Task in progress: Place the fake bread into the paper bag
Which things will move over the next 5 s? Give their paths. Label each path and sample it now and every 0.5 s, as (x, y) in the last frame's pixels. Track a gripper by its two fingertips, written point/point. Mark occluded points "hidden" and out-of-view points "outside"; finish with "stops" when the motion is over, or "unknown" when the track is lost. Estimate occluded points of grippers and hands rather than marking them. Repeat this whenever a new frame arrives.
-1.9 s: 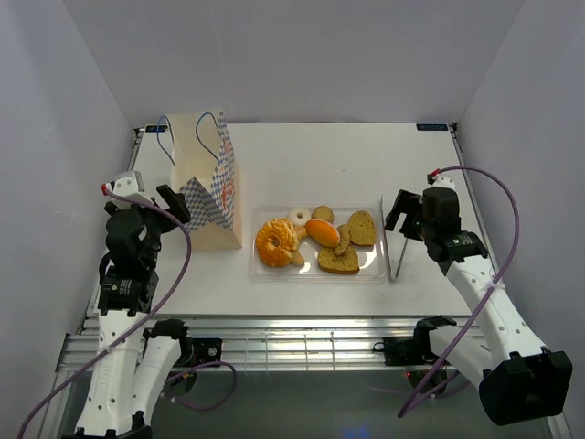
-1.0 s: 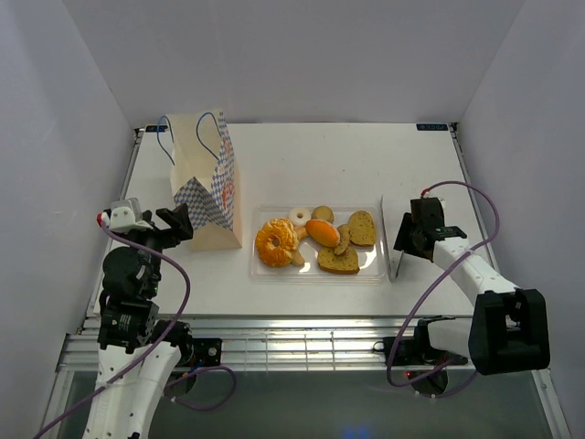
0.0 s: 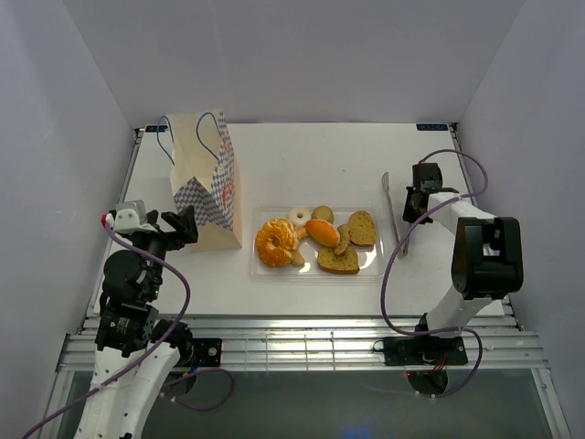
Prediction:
metal tongs: (401, 210) (408, 212) (409, 212) (409, 212) (409, 212) (409, 212) (409, 212) (411, 213) (411, 211) (412, 205) (412, 201)
robot's right gripper: (412, 221)/(412, 221) (421, 210)/(428, 211) (406, 204)/(434, 209) (395, 223)/(421, 228) (398, 227)/(424, 232) (398, 219)/(423, 224) (397, 218)/(421, 223) (400, 219)/(418, 222) (400, 219)/(416, 222) (403, 212)/(420, 215) (405, 206)/(422, 209)

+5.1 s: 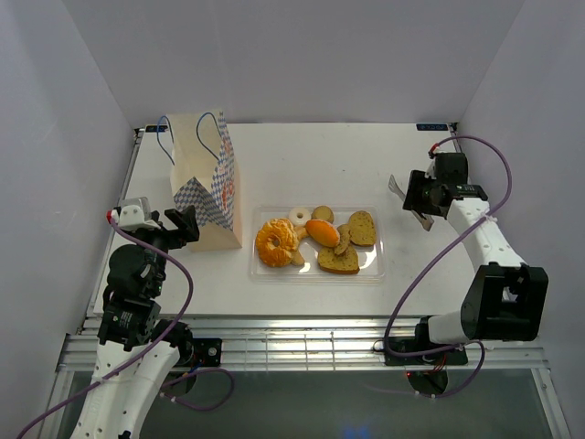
metal tongs: (411, 200) (402, 203) (389, 225) (377, 241) (375, 248) (374, 240) (365, 197) (311, 181) (261, 175) (240, 172) (235, 163)
small seeded bread slice: (341, 239) (341, 239) (341, 239) (341, 239) (341, 239) (342, 230) (327, 182) (266, 174) (210, 170) (193, 169) (194, 157)
robot's left gripper: (158, 210)/(191, 205) (158, 210)/(191, 205) (157, 210)/(191, 205) (157, 211)/(191, 206) (157, 211)/(191, 206) (156, 211)/(190, 206) (143, 206)/(177, 196) (143, 152)/(179, 141) (133, 141)/(165, 129) (150, 132)/(158, 129) (161, 137)/(161, 137)
robot's right gripper: (405, 206)/(422, 209) (394, 210)/(411, 211) (382, 233)/(398, 233) (371, 248)/(385, 247) (369, 255)/(381, 254) (372, 250)/(377, 250) (366, 201)/(371, 201) (307, 189)/(311, 187) (260, 187)/(264, 184) (240, 179)/(244, 176) (237, 171)/(241, 169)

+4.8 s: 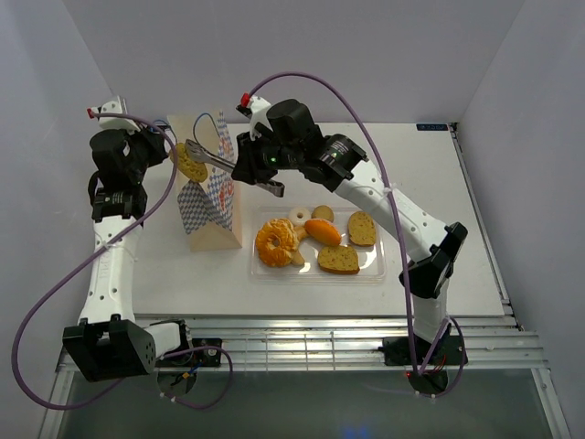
metal tongs: (231, 167) (241, 154) (237, 155) (250, 160) (283, 189) (315, 225) (326, 240) (323, 242) (319, 241) (317, 240) (315, 236)
small seeded bread slice: (189, 162) (203, 148) (208, 168) (207, 179) stops
robot's left gripper: (160, 135)/(160, 135) (159, 137)/(159, 137) (163, 144)/(163, 144) stops
robot's right gripper: (234, 174)/(238, 172) (243, 163)/(247, 161) (238, 166)/(249, 161) (249, 169)/(258, 164) (284, 206)/(292, 201) (318, 237)/(327, 232) (325, 250)/(335, 246) (319, 251)/(331, 246) (316, 250)/(328, 245) (315, 249)/(322, 246) (312, 244)/(318, 241)

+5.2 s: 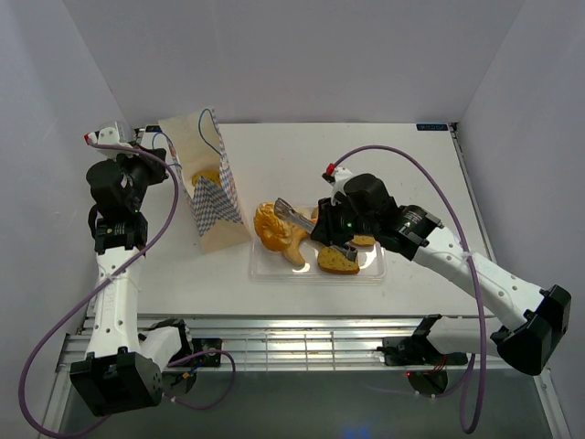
metal tongs: (313, 228) (316, 210) (309, 176) (289, 176) (267, 154) (254, 144) (248, 144) (245, 144) (244, 146) (287, 170) (348, 218)
large golden ring bread: (273, 227) (271, 205) (247, 164) (227, 171) (207, 148) (200, 138) (201, 137) (201, 153) (207, 188) stops
robot's left gripper: (162, 149)/(162, 149) (163, 150)/(163, 150) (166, 150)/(166, 150) (169, 149)/(169, 149) stops
robot's right gripper: (312, 235)/(317, 233) (315, 217)/(320, 214) (310, 185)/(314, 182) (288, 185)/(292, 182) (268, 163)/(272, 161) (254, 154)/(258, 152) (249, 149)/(253, 147) (241, 155)/(251, 150) (243, 157)/(252, 153) (287, 176)/(297, 171) (347, 231)/(359, 228)

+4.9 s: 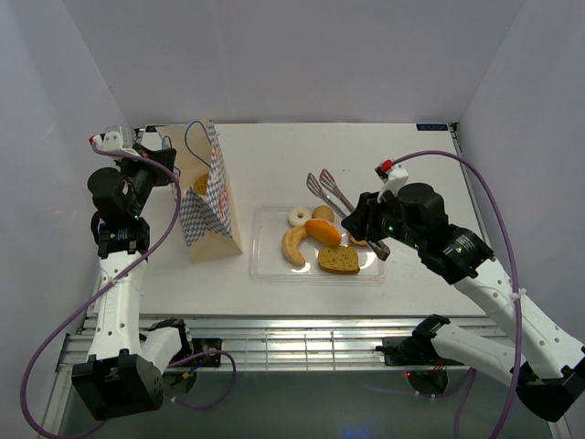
metal tongs: (346, 212) (356, 242) (357, 253) (358, 256) (357, 253) (355, 245) (344, 221) (309, 199) (271, 192) (261, 187) (251, 184)
orange oval bread roll: (323, 232) (323, 232) (323, 232) (323, 232) (320, 227) (315, 216) (295, 189) (250, 173) (209, 169) (206, 165) (197, 162)
robot's right gripper: (342, 222)/(354, 218) (351, 250)/(366, 247) (352, 261)/(369, 258) (353, 265)/(369, 261) (354, 267)/(364, 264) (355, 251)/(363, 249) (346, 226)/(353, 223) (308, 209)/(315, 204) (272, 204)/(279, 198) (263, 198)/(270, 194) (252, 193)/(259, 189)

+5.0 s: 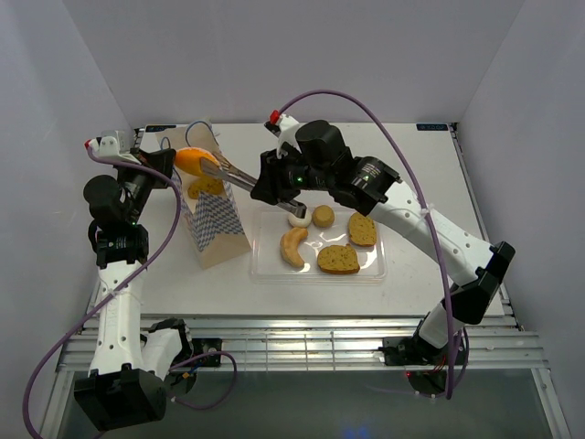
metal tongs: (250, 184) (247, 187) (245, 185) (254, 180) (297, 207) (344, 253) (367, 272) (377, 281) (378, 284) (374, 287) (372, 287)
orange oval bread roll: (197, 162) (195, 166) (209, 189) stops
robot's right gripper: (252, 194)/(259, 190) (248, 198)/(256, 193) (246, 199)/(260, 191) (251, 194)/(264, 186) (299, 220)/(311, 213) (341, 263)/(354, 258) (362, 278)/(375, 276) (371, 287)/(384, 287) (371, 291)/(384, 291) (368, 293)/(376, 293) (366, 288)/(371, 288)

